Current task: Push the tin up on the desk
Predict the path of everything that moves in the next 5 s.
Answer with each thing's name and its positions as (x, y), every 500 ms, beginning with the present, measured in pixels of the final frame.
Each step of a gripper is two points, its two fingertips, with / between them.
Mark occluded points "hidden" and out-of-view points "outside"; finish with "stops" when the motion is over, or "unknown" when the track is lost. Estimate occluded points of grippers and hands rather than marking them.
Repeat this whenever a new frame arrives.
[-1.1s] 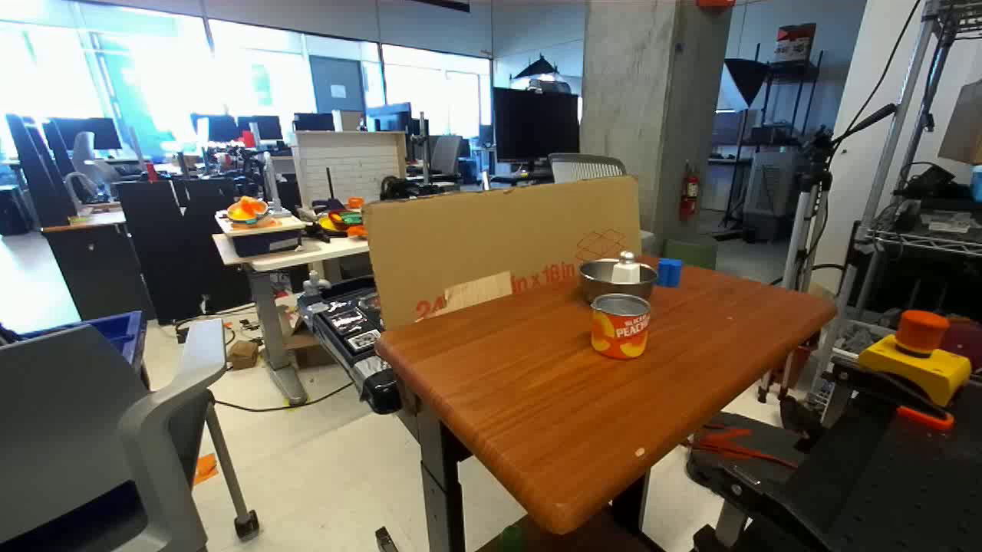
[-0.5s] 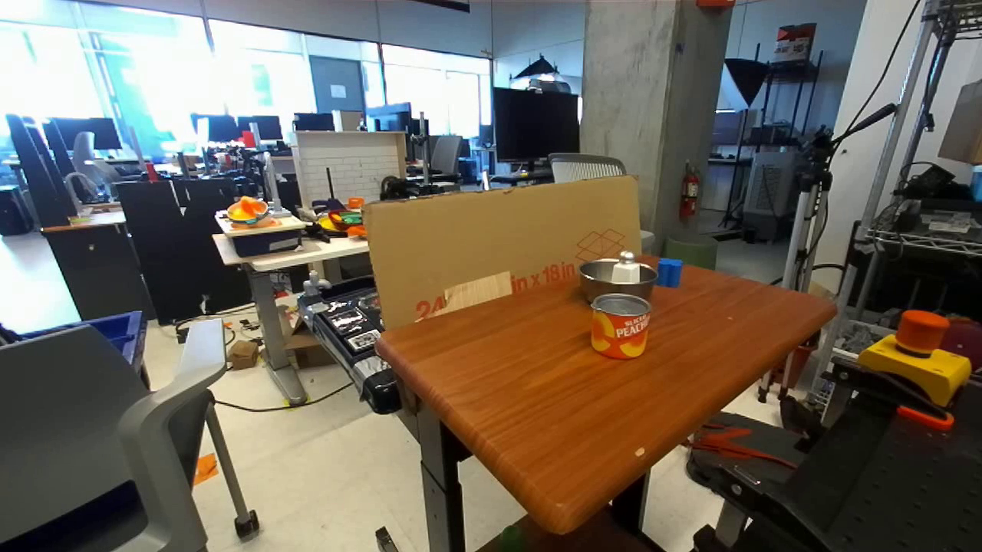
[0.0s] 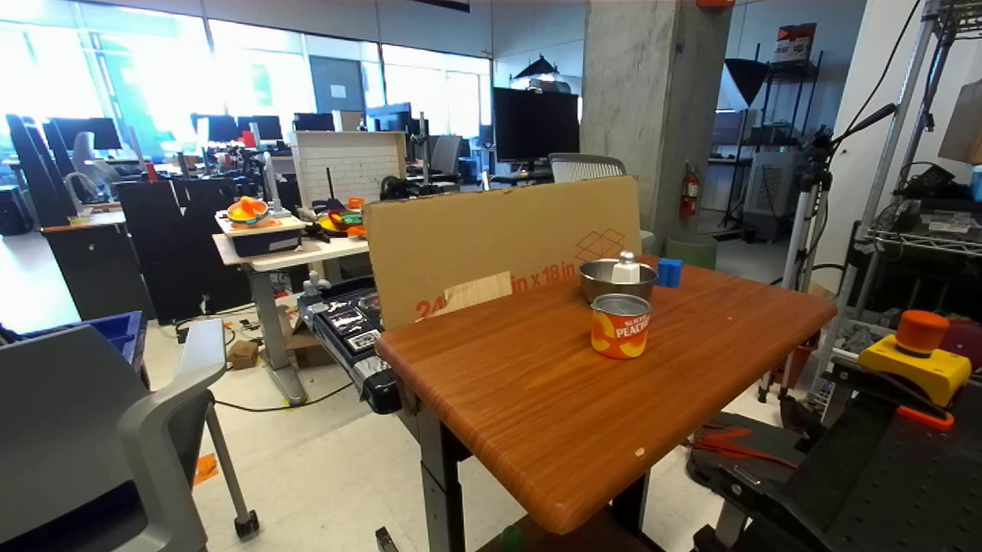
orange peach tin: (620, 327) (620, 327) (620, 327) (620, 327) (620, 327) (620, 327) (620, 327) (612, 323) (585, 311) (550, 296) (540, 291)
gripper: outside outside outside (755, 113)/(683, 100) (720, 218)/(641, 221) (794, 251)/(715, 277) (776, 272)/(717, 310) (746, 288)/(701, 332) (672, 271)/(623, 310) (620, 262)/(571, 299) (605, 245)/(557, 281)

